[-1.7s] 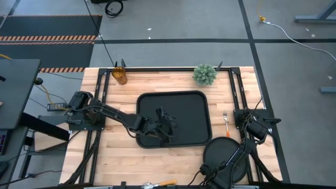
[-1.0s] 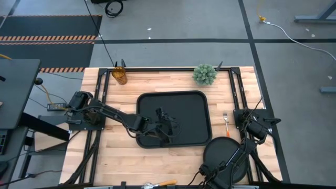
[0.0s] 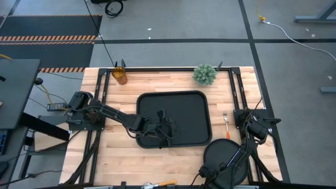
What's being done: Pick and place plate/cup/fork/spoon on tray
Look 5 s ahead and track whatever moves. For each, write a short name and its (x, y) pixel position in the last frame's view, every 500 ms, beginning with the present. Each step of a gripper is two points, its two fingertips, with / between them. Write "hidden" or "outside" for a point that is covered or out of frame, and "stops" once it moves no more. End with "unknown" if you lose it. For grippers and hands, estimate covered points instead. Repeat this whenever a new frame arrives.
round black plate: (226, 162) (225, 162) (225, 162) (222, 163) (216, 166) (210, 167) (204, 158) (201, 141) (191, 121) (171, 114) (167, 117)
robot's left gripper: (176, 122)/(177, 129) (177, 122)/(179, 129) (178, 122)/(179, 129) (181, 121)/(183, 129) (183, 121)/(184, 128) (178, 117)/(180, 124) (173, 110)/(176, 117) (167, 102)/(171, 109) (156, 105)/(159, 111) (133, 106)/(138, 112) (130, 112)/(135, 119)
robot's right gripper: (214, 181)/(214, 180) (215, 182)/(215, 182) (213, 182)/(214, 181) (212, 182)/(213, 182) outside/(205, 188) outside (197, 187)/(197, 186) (197, 160)/(197, 160) (192, 141)/(192, 141) (172, 133)/(172, 132) (172, 136)/(172, 136)

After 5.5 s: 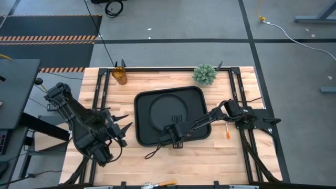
robot's left gripper: (128, 115)/(132, 122) (129, 115)/(132, 122) (129, 117)/(132, 124) (130, 116)/(133, 123) (131, 113)/(135, 120) (133, 113)/(137, 120) stops
robot's right gripper: (175, 132)/(175, 129) (177, 137)/(177, 134) (181, 129)/(182, 126) (217, 123)/(219, 121) (216, 128)/(218, 127) (208, 131)/(210, 130) (224, 132)/(226, 131) (228, 140)/(236, 139) (227, 143)/(234, 141) (226, 140)/(233, 139) (224, 137)/(231, 136)

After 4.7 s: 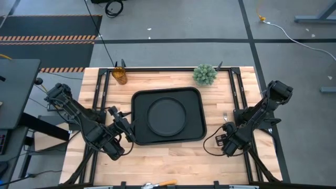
fork with orange handle: (226, 125) (226, 125) (226, 125) (225, 126) (222, 126) (220, 126) (218, 125) (216, 124) stops
robot's right gripper: (225, 140)/(232, 139) (225, 136)/(231, 135) (225, 136)/(230, 136) (226, 136)/(228, 136) (225, 138)/(226, 138) (223, 131)/(225, 131) (220, 126)/(226, 126) (215, 123)/(221, 123) (214, 118)/(219, 118) (211, 117)/(215, 116) (212, 118)/(215, 118)

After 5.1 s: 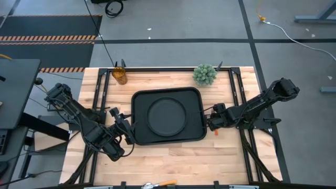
fork with orange handle: (215, 123) (215, 123) (215, 122) (217, 119) (202, 114) (193, 116) (191, 116) stops
robot's left gripper: (135, 114)/(139, 121) (135, 114)/(139, 121) (135, 114)/(139, 121) (135, 114)/(139, 121) (135, 114)/(139, 121) (136, 115)/(140, 121) (136, 114)/(140, 121) (137, 115)/(140, 122) (137, 113)/(141, 119) (140, 116)/(144, 122) (148, 130)/(151, 136)
robot's right gripper: (212, 118)/(215, 118) (212, 122)/(215, 121) (213, 121)/(215, 120) (216, 116)/(216, 116) (199, 111)/(199, 111) (190, 112)/(191, 112) (188, 112)/(190, 112) (190, 117)/(191, 114) (195, 123)/(196, 119) (196, 126)/(197, 123) (197, 126)/(198, 123)

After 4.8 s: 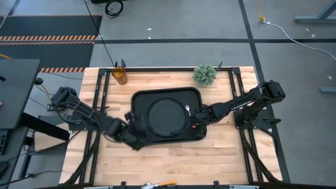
black rectangular tray: (169, 115) (169, 115) (165, 115) (162, 114) (160, 114) stops
round black plate: (166, 117) (166, 117) (164, 116) (161, 115) (159, 115) stops
fork with orange handle: (190, 115) (190, 115) (187, 115) (184, 115) (183, 115) stops
robot's left gripper: (144, 122)/(147, 129) (146, 134)/(148, 142) (146, 132)/(148, 139) (146, 131)/(148, 139) (144, 131)/(148, 138) (145, 130)/(148, 137) (145, 129)/(148, 137) (145, 131)/(147, 139) (151, 122)/(154, 130) (163, 161)/(161, 171) (164, 174)/(162, 184)
robot's right gripper: (197, 125)/(198, 122) (196, 128)/(197, 124) (198, 126)/(199, 123) (191, 128)/(191, 124) (188, 129)/(189, 125) (185, 129)/(186, 125) (184, 128)/(185, 124) (185, 124)/(186, 121) (191, 130)/(192, 126) (199, 154)/(200, 150) (204, 178)/(203, 173)

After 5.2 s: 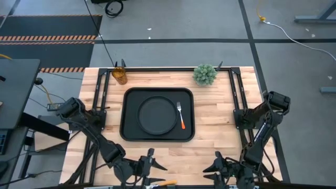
spoon with yellow handle: (160, 184) (160, 184) (160, 184) (160, 184) (160, 184) (160, 184) (160, 184) (160, 184) (160, 184) (161, 182) (162, 178)
robot's left gripper: (167, 171)/(165, 180) (164, 182)/outside (168, 182)/outside outside outside outside outside (136, 187)/outside (143, 184)/outside (144, 183)/outside (152, 172)/(152, 187)
robot's right gripper: (204, 177)/(204, 173) (204, 180)/(204, 175) (199, 177)/(199, 173) (187, 184)/(187, 180) outside outside/(166, 188) (162, 179)/(163, 176) (160, 178)/(160, 175) stops

